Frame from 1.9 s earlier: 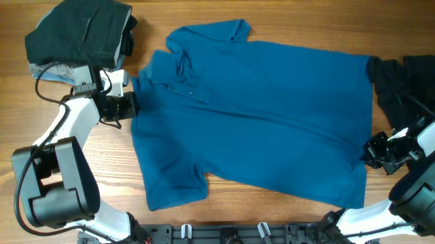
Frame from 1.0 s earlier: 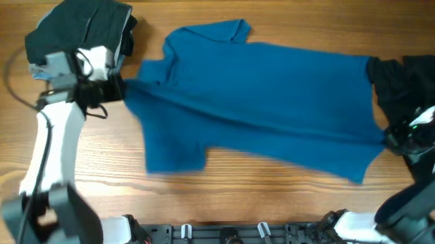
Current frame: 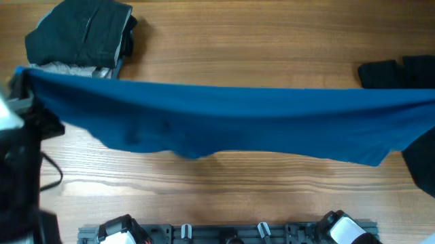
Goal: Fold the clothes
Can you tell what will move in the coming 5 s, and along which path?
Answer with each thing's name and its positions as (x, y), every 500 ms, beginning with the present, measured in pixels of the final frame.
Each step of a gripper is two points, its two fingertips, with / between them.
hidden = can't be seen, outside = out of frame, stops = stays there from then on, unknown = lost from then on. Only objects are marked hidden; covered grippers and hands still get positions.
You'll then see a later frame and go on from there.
blue polo shirt: (231, 118) (236, 111) (236, 93) (221, 125) (249, 116) (253, 112) (259, 107) (262, 106) (261, 108) (259, 112) (252, 114)
robot's left gripper: (18, 72)/(18, 72) (2, 77)/(2, 77) (17, 36)/(17, 36) outside (98, 34)/(98, 34) (153, 43)/(154, 43) (146, 34)/(156, 34) (146, 59)/(161, 59) (151, 85)/(169, 85) (155, 114)/(155, 114) (130, 114)/(146, 112)
robot's right gripper: outside outside outside outside (422, 72)/(423, 74) (363, 60)/(363, 60) (378, 38)/(378, 39) (367, 46)/(384, 60) (372, 47)/(391, 64) (361, 63)/(380, 78) (326, 65)/(345, 75)

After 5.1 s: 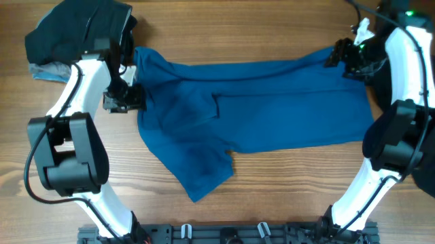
robot's left gripper: (128, 109)/(145, 108) (153, 78)/(155, 77) (187, 81)/(188, 81) (183, 73)/(187, 73) (181, 76)/(187, 77) (190, 67)/(190, 67) (177, 39)/(185, 39) (140, 62)/(144, 62) (135, 68)/(151, 67) (152, 51)/(152, 51) (158, 44)/(161, 44)
robot's right gripper: (323, 67)/(339, 76) (310, 87)/(311, 87) (302, 73)/(302, 73) (269, 54)/(269, 54) (268, 62)/(269, 63) (273, 65)/(275, 66) (277, 79)/(281, 81) stops

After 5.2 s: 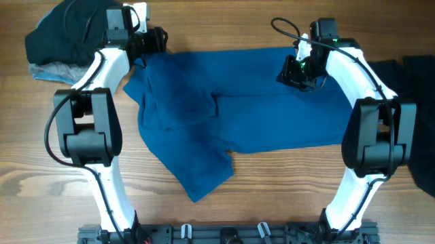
blue polo shirt: (248, 110) (248, 110) (248, 109) (258, 112) (262, 115) stops
robot's left gripper: (150, 37)/(167, 36) (140, 53)/(167, 52) (126, 77)/(142, 74) (128, 99)/(151, 95) (135, 102)/(136, 102) (128, 85)/(142, 81) (177, 112)/(192, 113) (176, 130)/(191, 131) (183, 127)/(192, 128) (188, 126)/(188, 126) (197, 120)/(197, 120)
robot's right gripper: (277, 79)/(283, 82) (276, 83)/(285, 87) (309, 110)/(309, 110) (330, 117)/(330, 117) (330, 117)/(330, 117) (332, 102)/(343, 110) (337, 92)/(350, 103) stops

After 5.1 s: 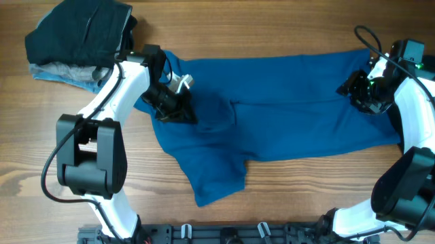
robot's left gripper: (197, 122)/(197, 122) (191, 123)/(191, 123) (196, 90)/(196, 90) (186, 75)/(195, 76) (189, 107)/(204, 110) (210, 117)/(222, 121) (221, 121)/(233, 129) (223, 118)/(228, 121) (228, 103)/(228, 103) (213, 106)/(226, 114) (186, 90)/(201, 95)

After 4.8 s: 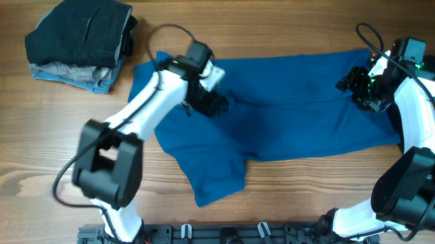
robot's left gripper: (200, 102)/(216, 109) (183, 94)/(197, 98) (187, 99)/(187, 99) (182, 92)/(190, 94) (184, 92)/(191, 94) (178, 98)/(191, 102) (184, 94)/(188, 96) (182, 94)/(190, 97) (186, 97)/(187, 97) (184, 94)/(184, 94) (182, 95)/(189, 97)

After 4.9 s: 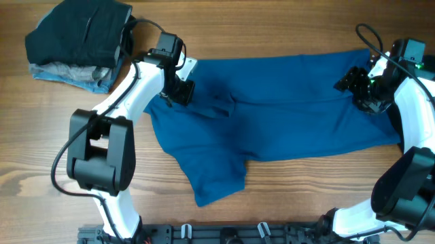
robot's left gripper: (179, 95)/(190, 98) (183, 101)/(183, 101) (192, 78)/(192, 78) (186, 84)/(202, 90) (220, 110)/(233, 118) (225, 111)/(226, 112) (222, 106)/(222, 106) (224, 75)/(224, 75) (227, 69)/(239, 80) (203, 79)/(221, 90) (192, 79)/(209, 83)

